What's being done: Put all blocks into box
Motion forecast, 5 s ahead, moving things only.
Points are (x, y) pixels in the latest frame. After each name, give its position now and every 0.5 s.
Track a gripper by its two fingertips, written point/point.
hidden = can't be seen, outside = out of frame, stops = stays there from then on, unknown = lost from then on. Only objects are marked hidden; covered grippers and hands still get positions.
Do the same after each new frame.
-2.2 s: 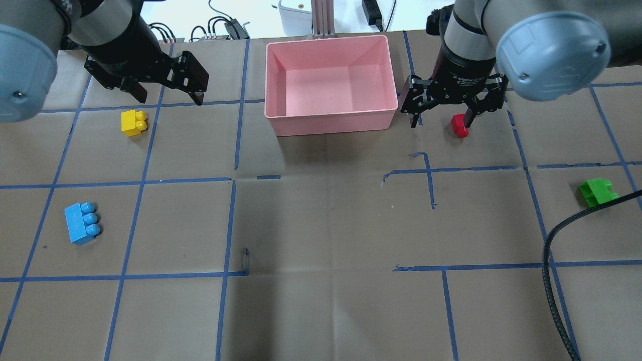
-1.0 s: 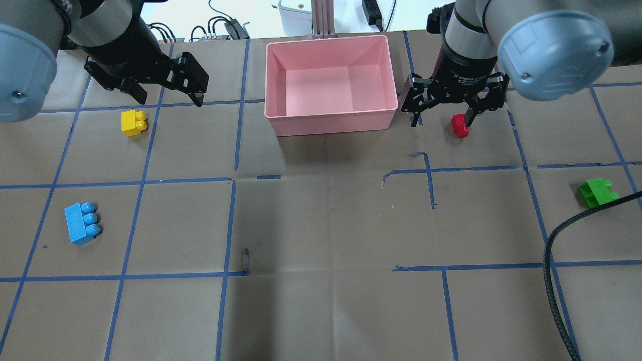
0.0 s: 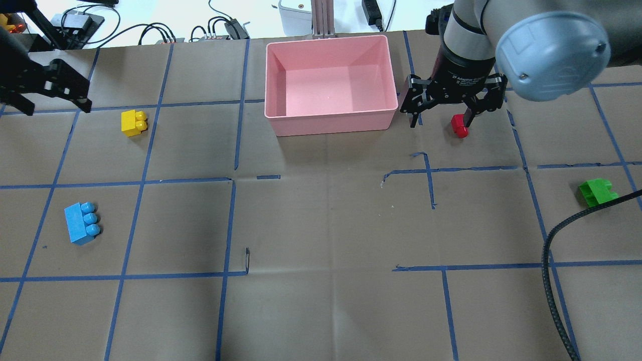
green block: (598, 193) (598, 193) (598, 193) (598, 193) (598, 193) (598, 193) (598, 193) (598, 193) (598, 193) (601, 193) (604, 147)
robot's left gripper: (34, 112)/(87, 109) outside outside/(0, 166) outside/(26, 181) (12, 210)/(52, 188) (36, 214)/(72, 193) (55, 218)/(88, 199) (63, 223)/(95, 204) (65, 222)/(97, 204) (68, 225)/(99, 207) (70, 225)/(99, 208)
robot's right gripper: (414, 125)/(463, 125) (436, 120)/(484, 117) (543, 110)/(588, 103) (590, 129)/(634, 123) (582, 161)/(621, 156) (590, 178)/(626, 172) (584, 186)/(619, 180) (580, 191)/(614, 185) (582, 194)/(613, 187) (588, 194)/(610, 189) (608, 164)/(631, 157)

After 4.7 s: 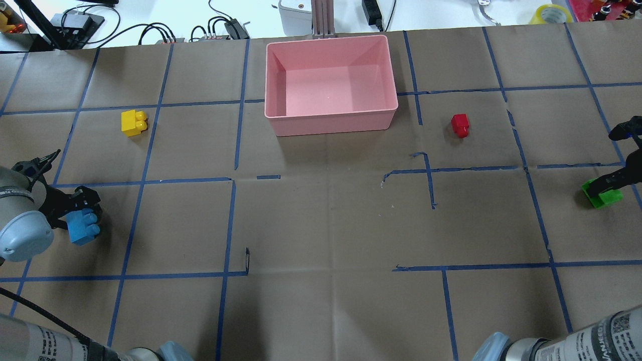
green block: (602, 193) (605, 125) (571, 64) (473, 40) (394, 61) (315, 82) stops
blue block: (81, 223) (80, 223) (78, 223) (68, 208) (46, 167) (24, 126) (97, 88) (176, 64) (267, 66) (303, 72) (304, 93)
robot's left gripper: (69, 225)/(99, 208) (72, 224)/(99, 209) (72, 222)/(94, 209) (65, 216)/(87, 204) (41, 186)/(65, 174) (24, 127)/(53, 116) (81, 83)/(111, 77) (176, 55)/(203, 51) (270, 56)/(295, 54) (295, 71)/(318, 71) (291, 62)/(323, 61)
robot's right gripper: (591, 192)/(613, 186) (610, 137)/(635, 129) (563, 60)/(591, 54) (437, 27)/(463, 25) (334, 37)/(358, 37) (315, 40)/(348, 40) (339, 35)/(375, 34) (434, 30)/(476, 25) (468, 72)/(507, 67) (450, 103)/(484, 98) (441, 129)/(474, 125)

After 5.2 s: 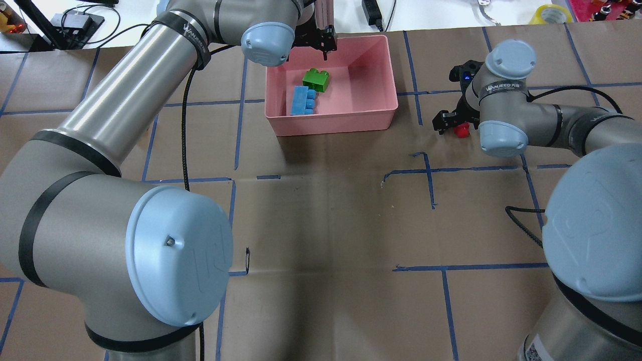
red block: (459, 125) (459, 125) (464, 119) (457, 88) (384, 69) (336, 68) (314, 71) (373, 106) hidden hidden hidden
yellow block: hidden (133, 122) (133, 122) (133, 122) (133, 122) (133, 122) (133, 122) (132, 123) (130, 124) (124, 119) (98, 87)
robot's left gripper: (287, 57)/(322, 56) (231, 35)/(268, 30) (141, 47)/(180, 35) (65, 77)/(101, 61) (85, 102)/(116, 84) (106, 123)/(135, 106) (113, 127)/(141, 110) (120, 132)/(145, 117) (124, 133)/(145, 120) (120, 128)/(138, 117) (97, 97)/(118, 86)
robot's right gripper: (441, 131)/(474, 127) (443, 129)/(475, 124) (454, 128)/(466, 126) (454, 90)/(467, 88) (375, 71)/(389, 72) (312, 68)/(325, 71) (306, 69)/(328, 73) (302, 68)/(336, 74) (322, 65)/(360, 68) (364, 74)/(413, 71) (412, 140)/(466, 134)

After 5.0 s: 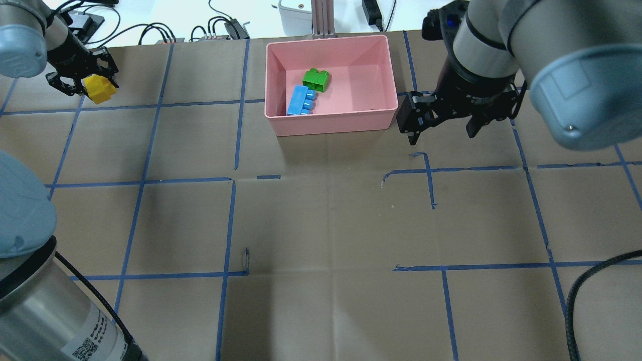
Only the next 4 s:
yellow block: (98, 87) (170, 50) (245, 61) (299, 77) (312, 95) (328, 99) stops
robot's left gripper: (97, 97)/(118, 86) (163, 59)/(187, 52) (258, 59)/(281, 54) (289, 78)/(311, 74) (283, 73)/(316, 68) (237, 62)/(276, 56) (172, 90)/(216, 87) (155, 113)/(202, 110) (153, 113)/(202, 109)
robot's right gripper: (412, 140)/(466, 134) (424, 163)/(478, 157) (423, 162)/(478, 157) (424, 157)/(479, 151) (425, 147)/(481, 141) stops

